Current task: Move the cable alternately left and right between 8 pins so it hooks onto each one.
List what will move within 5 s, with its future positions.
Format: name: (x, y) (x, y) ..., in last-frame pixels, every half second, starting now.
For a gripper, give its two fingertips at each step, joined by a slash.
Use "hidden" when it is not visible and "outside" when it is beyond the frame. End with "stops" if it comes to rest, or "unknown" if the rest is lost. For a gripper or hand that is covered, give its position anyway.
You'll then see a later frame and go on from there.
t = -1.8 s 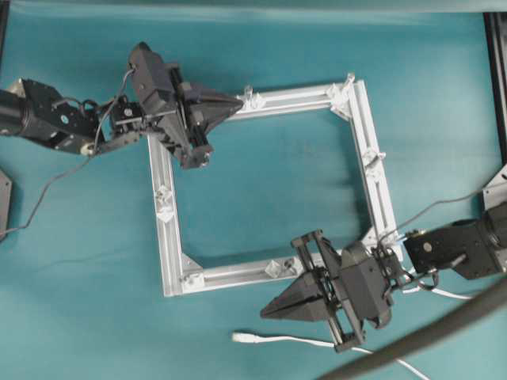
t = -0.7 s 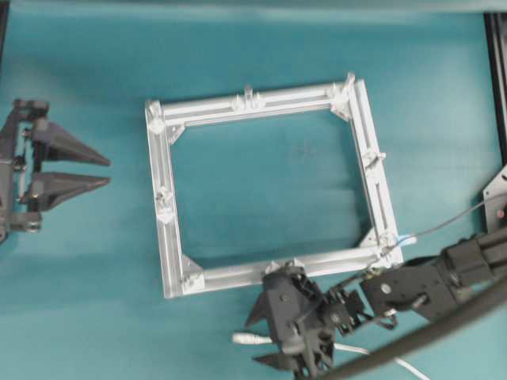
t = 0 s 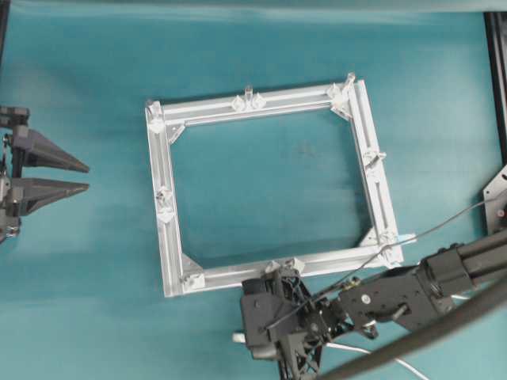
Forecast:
white cable: (400, 332) (398, 331) (396, 319) (394, 306) (388, 299) (381, 303) (376, 308) (366, 310) (347, 306) (338, 299) (337, 292)
left gripper: (90, 169)/(89, 187) (79, 169)/(78, 187) (76, 171)/(76, 188) (74, 172)/(74, 189) (71, 184)/(70, 202) (70, 200)/(67, 219) stops
right gripper: (250, 328)/(253, 353) (246, 335)/(246, 342) (253, 288)/(251, 295) (260, 242)/(257, 248) (252, 225)/(249, 231) (237, 256)/(235, 263) (224, 293)/(223, 299) (195, 324)/(195, 330) (151, 315)/(150, 321) (136, 267)/(133, 272) (163, 233)/(159, 238)

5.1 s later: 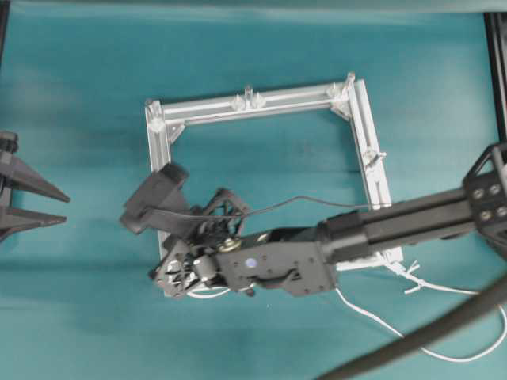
white cable: (337, 291) (330, 277) (315, 268) (303, 263) (288, 252) (278, 243) (276, 240) (273, 238) (270, 235) (266, 231) (262, 227)
right gripper: (168, 228)/(164, 233) (196, 178)/(191, 183) (162, 157)/(158, 162) (139, 146)/(136, 152) (133, 108)/(129, 113) (138, 81)/(133, 86) (153, 77)/(148, 82) (167, 91)/(162, 96) (175, 104)/(171, 109) (184, 117)/(179, 122) (204, 128)/(199, 133)

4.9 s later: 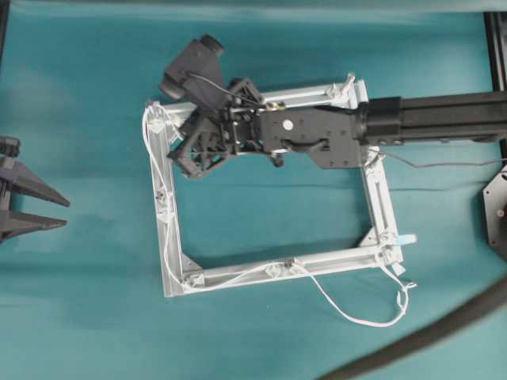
white cable: (263, 229) (257, 222) (251, 211) (251, 201) (253, 190) stops
right gripper: (198, 127)/(193, 131) (223, 135)/(218, 139) (287, 123)/(282, 128) (323, 105)/(319, 110) (347, 64)/(342, 69) (352, 60)/(347, 65) (357, 56)/(352, 61) (358, 59)/(353, 64) (360, 63)/(355, 67) (366, 63)/(361, 65) (361, 67)/(356, 69)

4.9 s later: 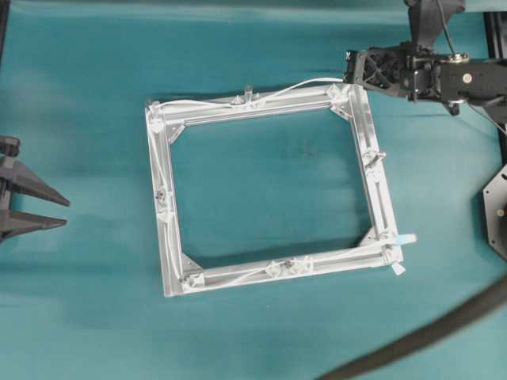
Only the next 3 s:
right gripper: (361, 66)/(356, 68) (361, 70)/(355, 73) (361, 74)/(354, 78) (381, 81)/(372, 86) (368, 99)/(365, 104) (355, 119)/(350, 128) (364, 115)/(355, 131)

